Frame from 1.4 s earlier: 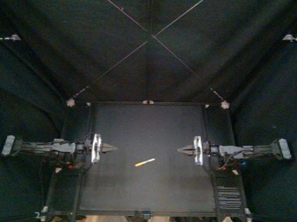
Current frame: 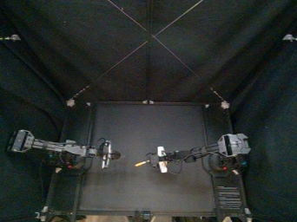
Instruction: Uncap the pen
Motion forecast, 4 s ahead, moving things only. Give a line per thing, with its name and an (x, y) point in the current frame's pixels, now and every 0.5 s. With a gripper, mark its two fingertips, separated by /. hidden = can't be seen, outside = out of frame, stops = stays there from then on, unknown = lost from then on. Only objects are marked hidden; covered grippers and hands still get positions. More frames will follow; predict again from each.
white pen body: (146, 162) (146, 162) (146, 161) (142, 157) (136, 152) (136, 151) (138, 151) (142, 151) (146, 151)
orange pen cap: (138, 165) (138, 165) (138, 161) (132, 158) (126, 152) (125, 152) (125, 151) (124, 151) (123, 150)
left gripper: (125, 156)/(125, 158) (125, 154)/(125, 159) (125, 152)/(124, 159) (126, 149)/(126, 158) (127, 148)/(127, 159) (128, 148)/(128, 157) (128, 147)/(127, 155) (125, 148)/(125, 153) (122, 149)/(122, 152)
right gripper: (148, 159)/(150, 165) (151, 158)/(152, 164) (151, 159)/(151, 162) (145, 156)/(146, 158) (140, 151)/(140, 153) (140, 150)/(140, 152) (142, 150)/(142, 152) (146, 150)/(146, 152) (150, 150)/(150, 152)

